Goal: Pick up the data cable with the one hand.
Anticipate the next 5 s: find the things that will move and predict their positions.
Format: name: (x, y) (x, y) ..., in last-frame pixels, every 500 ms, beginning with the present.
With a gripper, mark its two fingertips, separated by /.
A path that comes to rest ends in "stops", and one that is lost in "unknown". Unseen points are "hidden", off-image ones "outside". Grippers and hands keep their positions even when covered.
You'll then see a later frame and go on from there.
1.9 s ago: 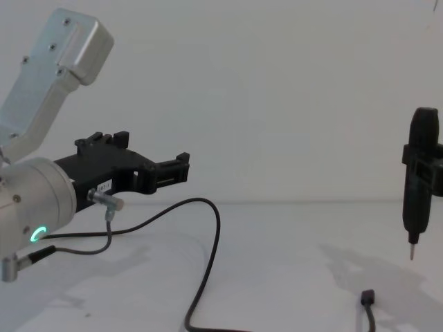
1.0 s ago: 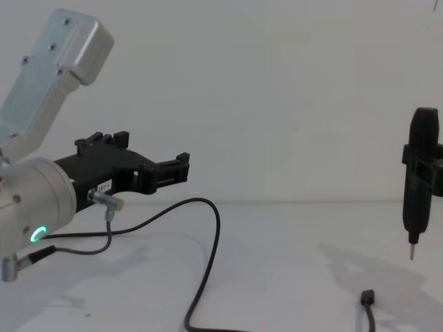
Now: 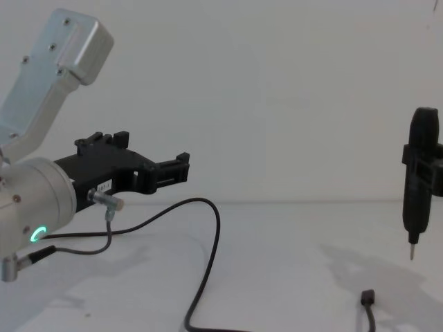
left gripper: (123, 139)/(184, 161) (127, 140)/(188, 162) (146, 150)/(204, 178) (165, 172)/(218, 210) (194, 206)/(240, 265) (224, 243)/(264, 319) (244, 270)/(285, 331) (259, 293)/(298, 331) (270, 309)/(296, 331) (282, 325)/(293, 331) (280, 327)/(284, 331)

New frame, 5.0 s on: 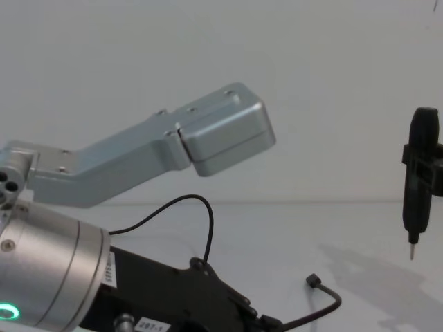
black data cable: (206, 264) (209, 257) (212, 233) (213, 210) (215, 200) (217, 196) stops
black tester pen: (419, 177) (422, 125) (418, 73) (388, 81) (375, 59) (376, 28) (373, 28) (373, 32) (370, 39) (368, 43) (366, 44)
left gripper: (280, 327)/(284, 331) (279, 304)/(284, 315) (282, 266)/(286, 278) (289, 228)/(293, 241) (294, 213)/(297, 227) (296, 208)/(299, 222) stops
right gripper: (406, 155)/(426, 153) (411, 102)/(428, 102) (410, 42)/(424, 47) (380, 50)/(392, 56) (366, 32)/(378, 39) (366, 1)/(379, 8) (362, 7)/(375, 10) (363, 14)/(376, 13) (360, 21)/(374, 19) (358, 24)/(372, 23) (356, 24)/(370, 23)

